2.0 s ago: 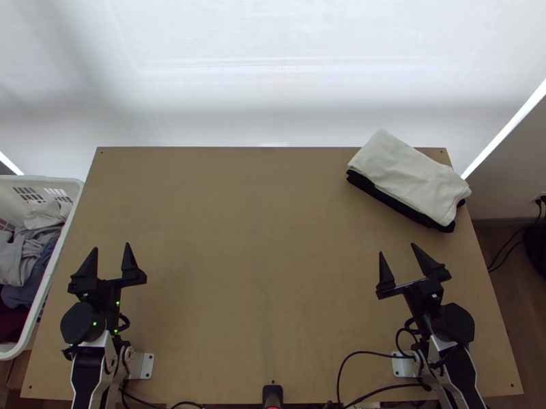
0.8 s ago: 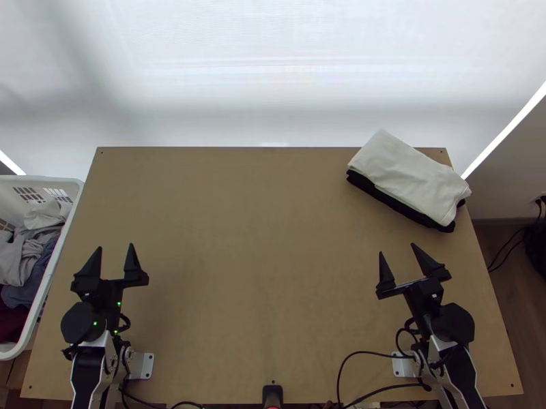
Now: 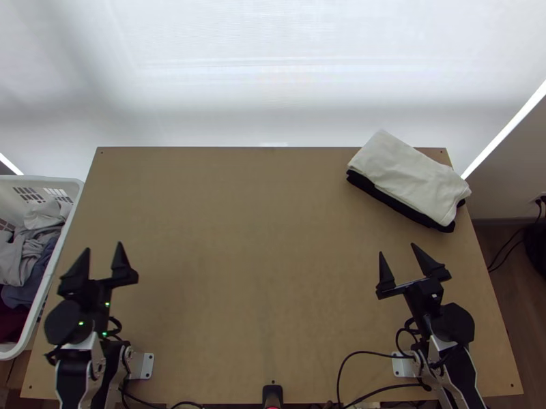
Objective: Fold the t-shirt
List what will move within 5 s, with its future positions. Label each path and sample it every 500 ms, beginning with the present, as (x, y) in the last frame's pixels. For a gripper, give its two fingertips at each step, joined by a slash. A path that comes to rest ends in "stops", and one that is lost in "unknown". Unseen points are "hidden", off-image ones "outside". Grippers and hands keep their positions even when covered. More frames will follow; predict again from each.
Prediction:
gray t-shirt: (18, 256) (18, 256) (18, 256) (18, 256) (18, 255) (17, 253) (18, 230) (17, 213) (80, 188) (169, 209) (212, 228)
robot's left gripper: (108, 244)/(108, 244) (17, 206)/(17, 206) outside (3, 264)/(3, 264) (6, 266)/(6, 266) (6, 258)/(6, 258) outside outside (11, 95)/(11, 95) (172, 145)/(172, 145) (281, 187)/(281, 187)

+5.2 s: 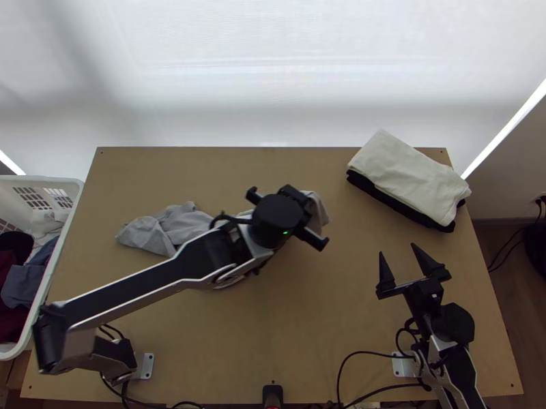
gray t-shirt: (224, 233) (232, 234) (236, 233) (235, 234) (235, 234) (235, 234) (235, 234) (235, 234) (235, 234) (235, 234) (239, 229)
robot's left gripper: (313, 193)/(313, 193) (329, 179)/(329, 179) (316, 150)/(316, 150) (260, 146)/(260, 146) (138, 134)/(138, 134) (134, 159)/(134, 159) (116, 193)/(116, 193) (116, 217)/(116, 217) (124, 234)/(124, 234) (130, 235)/(130, 235) (132, 229)/(132, 229)
robot's right gripper: (397, 246)/(397, 246) (397, 246)/(397, 246) (397, 246)/(397, 246) (397, 246)/(397, 246) (397, 246)/(397, 246) (397, 246)/(397, 246) (393, 247)/(393, 247) (399, 245)/(399, 245) (402, 224)/(402, 224) (405, 185)/(405, 185) (405, 181)/(405, 181)

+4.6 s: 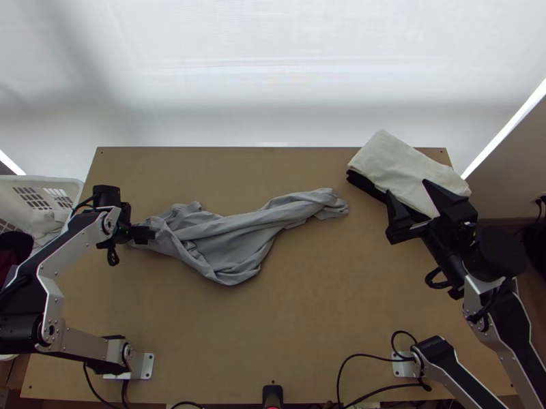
gray t-shirt: (235, 234) (240, 228) (246, 222) (256, 220) (269, 220) (276, 220) (277, 220) (277, 220) (277, 218) (256, 192) (223, 149)
robot's left gripper: (131, 235)/(131, 235) (130, 222)/(130, 222) (174, 160)/(174, 160) (258, 166)/(258, 166) (316, 187)/(316, 187) (331, 181)/(331, 181) (289, 176)/(289, 176) (264, 205)/(264, 205) (266, 201)/(266, 201) (253, 137)/(253, 137) (224, 122)/(247, 125)
robot's right gripper: (405, 182)/(405, 182) (404, 183)/(404, 183) (399, 185)/(399, 185) (410, 184)/(410, 184) (424, 189)/(424, 189) (422, 193)/(422, 193) (416, 199)/(416, 199) (414, 199)/(414, 199) (415, 198)/(415, 198) (412, 197)/(412, 197) (404, 198)/(404, 198)

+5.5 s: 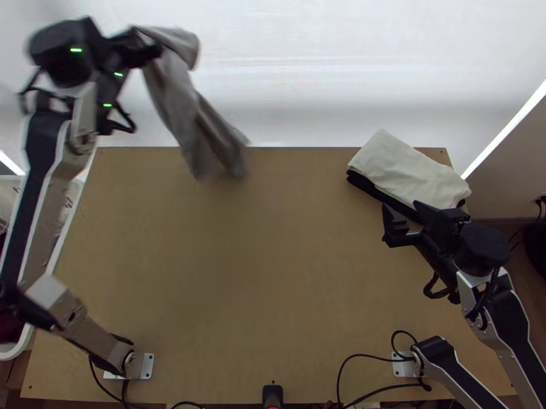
gray t-shirt: (190, 106) (30, 158) (216, 253) (225, 256) (234, 257) (241, 249) (247, 241) stops
robot's left gripper: (119, 32)/(162, 20) outside (182, 166)/(220, 175) (250, 174)/(283, 185) (310, 166)/(310, 166) (295, 144)/(295, 144) (192, 92)/(192, 92) (125, 109)/(125, 109) (101, 140)/(101, 140) (80, 151)/(80, 151) (69, 157)/(69, 157)
robot's right gripper: (399, 199)/(399, 199) (396, 200)/(396, 200) (400, 200)/(400, 200) (401, 200)/(401, 200) (399, 204)/(399, 204) (393, 209)/(393, 209) (329, 206)/(329, 206) (261, 240)/(261, 240) (238, 239)/(238, 239) (236, 245)/(236, 245) (236, 239)/(236, 239)

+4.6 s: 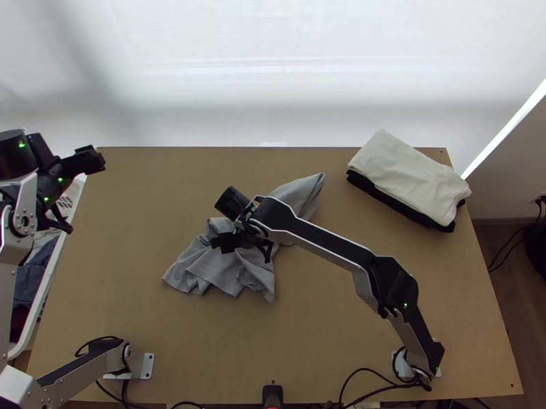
gray t-shirt: (247, 241) (247, 241) (247, 241) (247, 241) (247, 240) (247, 238) (248, 233) (249, 229) stops
robot's left gripper: (76, 152)/(76, 152) (67, 158)/(67, 158) (63, 159)/(63, 159) (58, 161)/(58, 161) (54, 162)/(54, 162) (77, 167)/(77, 167) (132, 182)/(132, 182) (162, 217)/(162, 217) (162, 265)/(162, 265) (158, 279)/(158, 279) (163, 276)/(163, 276)
robot's right gripper: (236, 244)/(236, 244) (236, 240)/(236, 240) (238, 241)/(238, 241) (238, 242)/(238, 242) (236, 243)/(236, 243) (252, 208)/(252, 208) (287, 159)/(287, 159) (298, 142)/(298, 142) stops

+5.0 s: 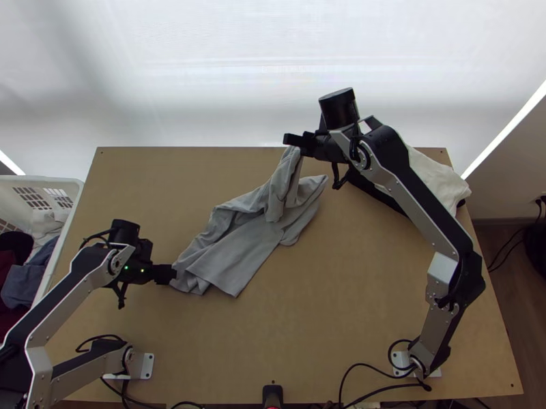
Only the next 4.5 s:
gray t-shirt: (250, 228) (250, 228) (241, 210) (218, 153) (250, 124) (271, 156) (273, 241) (267, 267) (266, 268) (266, 262)
robot's left gripper: (163, 276)/(163, 276) (163, 273)/(163, 273) (126, 205)/(126, 205) (45, 127)/(82, 112) outside/(10, 45) outside outside (41, 211)/(76, 197) (82, 192)/(103, 182) (107, 189)/(135, 175)
robot's right gripper: (301, 141)/(301, 141) (303, 140)/(303, 140) (320, 116)/(320, 116) (354, 56)/(354, 56) outside outside outside (452, 201)/(452, 201) (399, 188)/(399, 188) (377, 168)/(377, 168)

